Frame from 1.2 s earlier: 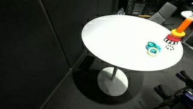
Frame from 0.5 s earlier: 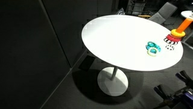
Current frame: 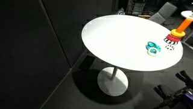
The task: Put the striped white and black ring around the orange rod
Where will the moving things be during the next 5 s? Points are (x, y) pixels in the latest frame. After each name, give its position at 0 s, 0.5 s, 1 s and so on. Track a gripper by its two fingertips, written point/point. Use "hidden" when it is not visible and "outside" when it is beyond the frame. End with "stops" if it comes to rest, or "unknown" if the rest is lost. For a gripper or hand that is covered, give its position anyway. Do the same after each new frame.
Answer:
gripper: outside outside outside outside outside outside outside/(188, 41) (189, 41)/(178, 43) (183, 42)/(173, 44) (179, 44)/(168, 45) (177, 45)/(167, 47)

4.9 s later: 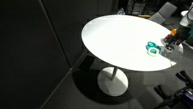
black and white striped ring: (170, 48) (170, 48) (169, 47) (170, 40) (181, 29) (189, 21) (191, 15) (190, 17) (188, 20) (187, 21) (179, 32)
gripper: (177, 45)/(167, 47) (176, 47)/(166, 49) (173, 47)/(166, 48) (177, 41)/(170, 42) (188, 30)/(179, 31) outside/(187, 20) outside/(190, 16) outside/(187, 18) outside/(185, 20) outside/(184, 21) outside/(182, 23)

